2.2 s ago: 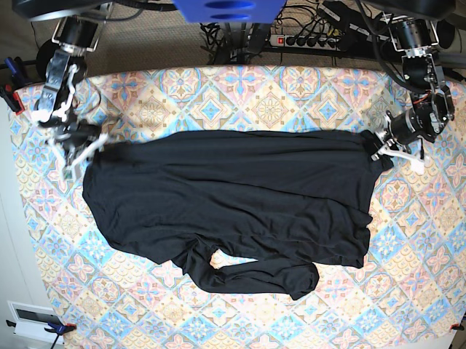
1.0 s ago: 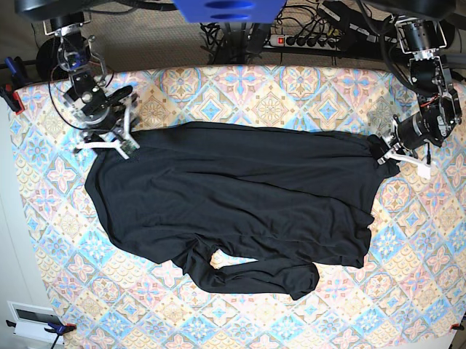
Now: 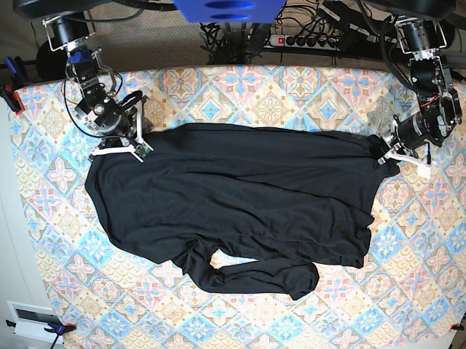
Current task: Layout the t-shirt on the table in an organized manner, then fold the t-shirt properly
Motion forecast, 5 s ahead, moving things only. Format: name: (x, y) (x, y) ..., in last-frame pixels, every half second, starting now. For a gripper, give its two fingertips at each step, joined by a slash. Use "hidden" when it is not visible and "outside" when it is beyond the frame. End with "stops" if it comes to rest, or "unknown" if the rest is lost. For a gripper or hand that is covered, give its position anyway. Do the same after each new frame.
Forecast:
black long-sleeved t-shirt: (236, 199) (240, 208) (243, 212) (243, 217) (241, 218) (240, 217) (240, 217) (241, 217) (239, 217) stops
robot's left gripper: (375, 157)/(374, 158) (376, 161)/(375, 162) (373, 164)/(372, 165) (377, 190)/(376, 191) (371, 192)/(371, 193) (377, 184)/(370, 192) (381, 167)/(373, 179) (379, 166)/(371, 179) (365, 183)/(358, 195) (364, 189)/(363, 191) (364, 189)/(363, 191)
robot's right gripper: (126, 142)/(126, 143) (121, 165)/(120, 165) (123, 182)/(122, 183) (121, 190)/(120, 190) (134, 186)/(134, 186) (136, 184)/(128, 191) (133, 183)/(123, 191) (136, 181)/(125, 189) (135, 183)/(125, 191) (98, 177)/(85, 179) (99, 182)/(87, 178)

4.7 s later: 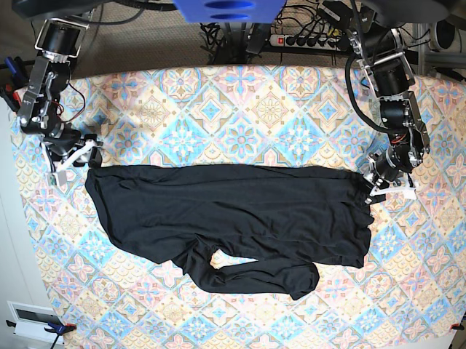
black long-sleeved t-shirt: (236, 217) (236, 217) (237, 217) (240, 217) (236, 216) (235, 205) (242, 193) (254, 186) stops
robot's left gripper: (364, 189)/(363, 191) (365, 189)/(363, 191) (364, 189)/(363, 191) (366, 189)/(365, 191) (370, 193)/(368, 195) (386, 180)/(385, 181) (404, 153)/(403, 155) (412, 135)/(411, 137) (414, 143)/(413, 144) stops
robot's right gripper: (99, 162)/(86, 161) (103, 167)/(92, 162) (113, 176)/(103, 170) (113, 190)/(112, 190) (98, 175)/(97, 174) (88, 156)/(87, 156) (69, 135)/(69, 135) (86, 123)/(86, 123) (122, 122)/(113, 121) (136, 120)/(127, 118) (148, 128)/(141, 127)

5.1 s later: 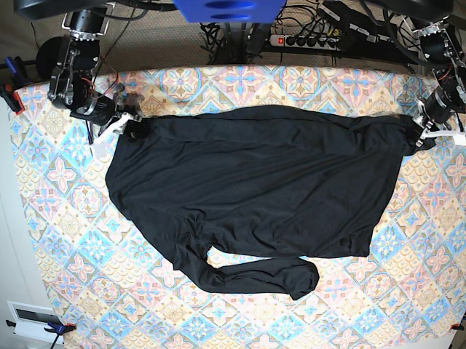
black long-sleeved t-shirt: (255, 185) (253, 183) (250, 179) (246, 174) stops
robot's left gripper: (413, 140)/(412, 142) (405, 144)/(404, 145) (396, 132)/(394, 134) (395, 123)/(394, 124) (393, 125)/(392, 126) (404, 118)/(392, 127) (409, 143)/(399, 156) (369, 156)/(355, 165) (359, 156)/(344, 164) (356, 155)/(342, 164) (356, 155)/(341, 163)
robot's right gripper: (146, 128)/(142, 128) (130, 131)/(129, 131) (113, 109)/(112, 108) (100, 110)/(99, 110) (95, 110)/(94, 109) (96, 113)/(91, 111) (145, 131)/(135, 134) (201, 109)/(193, 118) (213, 125)/(201, 141) (212, 119)/(207, 127) (217, 103)/(209, 115)

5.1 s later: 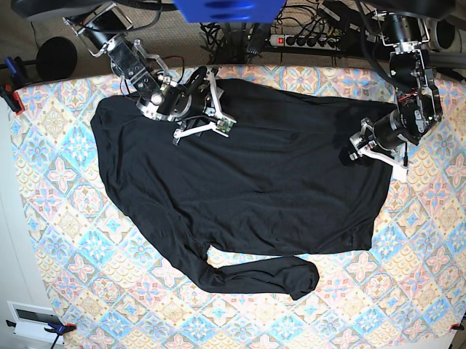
robot's left gripper: (356, 155)/(341, 163) (356, 155)/(341, 163) (355, 148)/(341, 156) (356, 144)/(341, 152) (362, 140)/(345, 146) (366, 131)/(346, 132) (357, 124)/(337, 119) (356, 143)/(337, 134) (358, 149)/(338, 139) (363, 160)/(341, 159) (379, 125)/(360, 130)
robot's right gripper: (217, 102)/(209, 114) (214, 108)/(214, 109) (214, 130)/(213, 131) (206, 143)/(205, 144) (220, 142)/(212, 150) (199, 156)/(189, 164) (178, 127)/(167, 134) (152, 127)/(142, 132) (130, 136)/(120, 140) (175, 104)/(166, 112) (196, 117)/(187, 126)

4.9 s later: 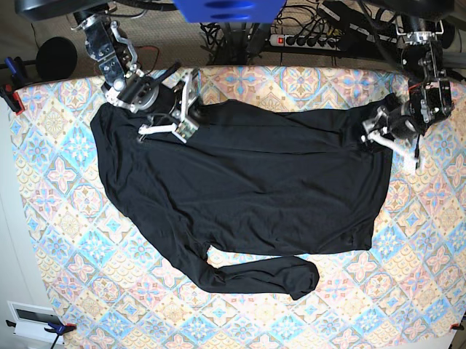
robot's left gripper: (377, 141)/(359, 147) (395, 129)/(375, 131) (389, 125)/(369, 126) (389, 127)/(368, 125) (394, 151)/(373, 150) (406, 172)/(388, 181) (400, 216)/(388, 231) (372, 234)/(355, 244) (367, 233)/(348, 240) (357, 235)/(356, 235) (372, 229)/(371, 229)
robot's right gripper: (197, 114)/(188, 124) (197, 112)/(188, 121) (171, 108)/(162, 118) (138, 118)/(129, 126) (140, 110)/(131, 118) (133, 113)/(122, 121) (140, 148)/(129, 154) (146, 148)/(135, 154) (146, 148)/(135, 154) (146, 148)/(135, 153) (152, 175)/(141, 180)

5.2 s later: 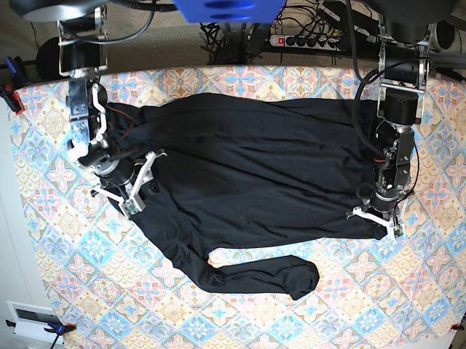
black long-sleeved t-shirt: (242, 175) (242, 175) (242, 175) (242, 175) (242, 175) (242, 175) (242, 175) (242, 170) (240, 164) (239, 157) (236, 154)
robot's left gripper: (373, 226)/(372, 226) (371, 223)/(370, 224) (370, 222)/(368, 222) (369, 222)/(368, 222) (369, 221)/(368, 222) (369, 222)/(368, 222) (369, 222)/(368, 223) (384, 219)/(383, 220) (385, 201)/(384, 201) (390, 180)/(389, 181) (383, 158)/(382, 158)
robot's right gripper: (155, 185)/(144, 190) (146, 225)/(136, 228) (137, 222)/(124, 224) (149, 227)/(132, 229) (165, 227)/(148, 230) (159, 216)/(142, 221) (150, 217)/(149, 217) (155, 207)/(154, 208) (130, 196)/(129, 196) (120, 179)/(120, 179) (117, 165)/(116, 165)

